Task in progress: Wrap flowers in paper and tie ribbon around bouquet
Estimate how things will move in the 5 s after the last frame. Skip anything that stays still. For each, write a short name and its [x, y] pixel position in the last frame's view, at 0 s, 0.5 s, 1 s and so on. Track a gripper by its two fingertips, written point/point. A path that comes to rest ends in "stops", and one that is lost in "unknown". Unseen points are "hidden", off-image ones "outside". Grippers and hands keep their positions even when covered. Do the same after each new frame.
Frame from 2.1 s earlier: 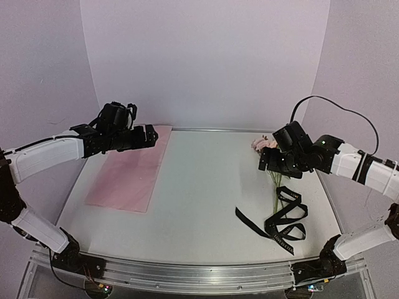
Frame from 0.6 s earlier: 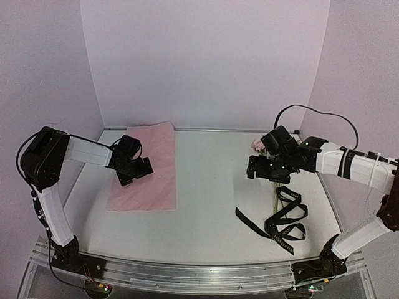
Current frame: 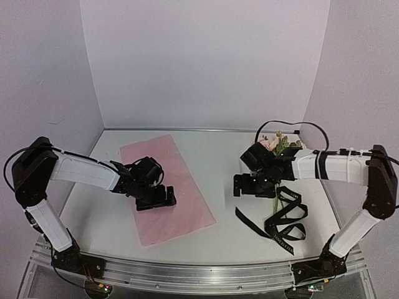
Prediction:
pink wrapping paper: [164, 191] [164, 191] [164, 191] [162, 190] [160, 189] [159, 189] [159, 188] [157, 188] [152, 189] [164, 192] [166, 192]
left gripper: [176, 203]/[156, 206] [141, 203]/[122, 215] [142, 211]/[129, 222] [139, 215]/[129, 225] [136, 220]/[129, 229] [135, 219]/[130, 225] [136, 210]/[131, 214] [151, 194]/[148, 197] [179, 171]/[177, 174] [189, 176]/[187, 179] [195, 174]/[192, 176]
right gripper: [234, 196]/[256, 197] [210, 207]/[227, 207] [206, 212]/[219, 213] [200, 213]/[213, 215] [195, 213]/[207, 216] [192, 213]/[203, 217] [191, 214]/[203, 217] [187, 213]/[199, 218] [181, 212]/[190, 219] [199, 203]/[208, 214] [188, 194]/[198, 208]

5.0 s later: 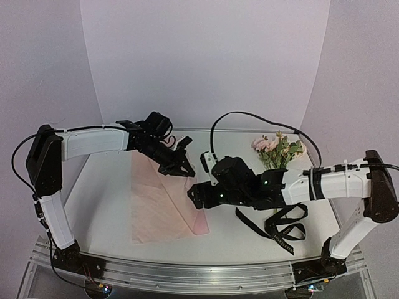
pink wrapping paper: [166, 192] [171, 193] [174, 192] [177, 191] [182, 186] [187, 174] [180, 176] [172, 180] [170, 181] [171, 181] [161, 189]
left gripper: [195, 174]/[193, 176] [194, 174]/[190, 178] [175, 166]/[167, 177] [154, 158]/[142, 177] [158, 168]/[147, 187] [147, 165]/[135, 182] [136, 160]/[122, 174] [134, 150]/[118, 161] [170, 146]/[154, 154] [203, 154]/[188, 160] [191, 173]/[175, 178]
right gripper: [188, 194]/[197, 208] [188, 193]/[197, 210] [197, 188]/[201, 200] [207, 186]/[207, 189] [219, 186]/[219, 189] [240, 190]/[240, 193] [237, 207]/[238, 214] [227, 210]/[233, 217] [226, 205]/[235, 209] [233, 198]/[243, 202] [228, 193]/[243, 197]

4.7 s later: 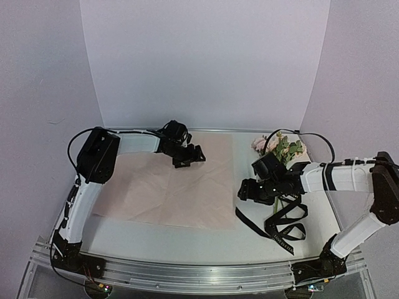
pink wrapping paper: [171, 181] [153, 196] [151, 197] [152, 196] [161, 188] [171, 189] [172, 189] [168, 186] [168, 186] [169, 187] [173, 188]
left gripper: [206, 160]/[190, 166] [178, 185]/[161, 188] [153, 166]/[136, 174] [157, 163]/[140, 169] [170, 155]/[155, 160] [182, 157]/[167, 161] [182, 157]/[167, 161] [175, 156]/[161, 161] [169, 175]/[158, 179] [166, 185]/[157, 188] [167, 184]/[159, 188]
right gripper: [238, 196]/[248, 200] [220, 190]/[238, 194] [212, 181]/[231, 187] [216, 171]/[232, 183] [219, 171]/[232, 185] [225, 185]/[240, 196] [225, 187]/[240, 196] [221, 182]/[236, 188] [216, 185]/[230, 190] [217, 190]/[229, 194] [223, 196]/[235, 200]

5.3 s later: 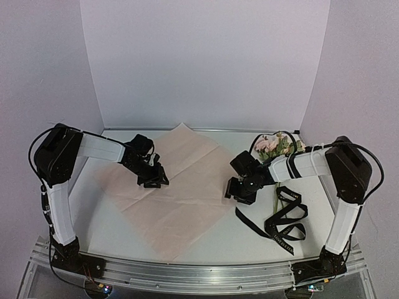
pink flower bouquet: [277, 159] [277, 159] [277, 159] [277, 159] [277, 159] [277, 159] [277, 159] [277, 159] [277, 159] [282, 161] [284, 151]
black printed ribbon: [280, 221] [280, 221] [280, 221] [280, 221] [281, 221] [282, 223] [291, 231] stops
left gripper: [169, 184]/[161, 188] [172, 178]/[160, 182] [175, 160]/[162, 166] stops
right gripper: [225, 197]/[237, 201] [239, 182]/[253, 187] [270, 181]/[283, 187] [275, 185]/[283, 189] [277, 189]/[281, 191] [289, 188]/[292, 190] [310, 199]/[323, 206] [292, 193]/[305, 199] [271, 187]/[283, 189] [274, 189]/[280, 191] [276, 180]/[279, 182]

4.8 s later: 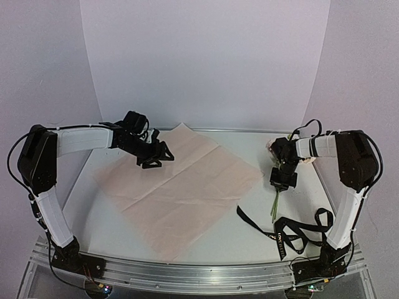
pink wrapping paper: [176, 189] [176, 189] [177, 189] [181, 190] [185, 192] stops
pink flower bouquet: [287, 162] [280, 140] [267, 128] [266, 130] [266, 131] [264, 131] [243, 124] [200, 122] [192, 128] [185, 135] [177, 141]
left gripper: [174, 159]/[161, 166] [173, 165]/[161, 171] [185, 175]/[173, 181] [194, 179]/[182, 185] [203, 183]/[190, 188] [207, 188]/[195, 192] [203, 177]/[188, 181] [168, 164]/[155, 171] [160, 172]/[149, 179] [156, 176]/[145, 182] [156, 176]/[145, 182]
right gripper: [276, 189]/[279, 191] [275, 171]/[279, 172] [266, 163]/[269, 165] [266, 165]/[269, 166] [266, 166]/[269, 168] [264, 168]/[268, 169] [242, 161]/[246, 163] [195, 155]/[198, 157] [186, 159]/[190, 161] [183, 163]/[189, 166] [185, 166]/[197, 171]

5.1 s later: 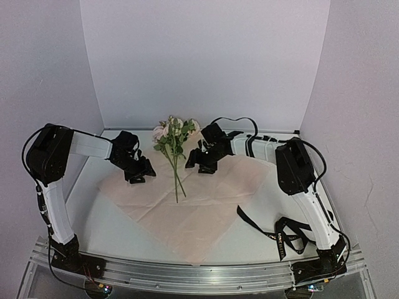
black printed ribbon: [291, 232] [291, 232] [292, 232] [296, 232] stops
left gripper: [156, 176]/[145, 182] [158, 175]/[147, 181] [161, 178]/[148, 184] [165, 197]/[152, 202] [168, 206]/[155, 210] [168, 208]/[156, 211] [169, 209]/[156, 212] [174, 218]/[164, 221] [183, 234]/[178, 237] [191, 251]/[193, 254] [197, 254]/[198, 256]
right gripper: [185, 167]/[198, 172] [206, 195]/[222, 200] [226, 218]/[245, 224] [247, 219]/[263, 227] [225, 229]/[242, 238] [206, 233]/[222, 243] [197, 231]/[205, 240] [195, 230]/[200, 238] [198, 230]/[202, 237] stops

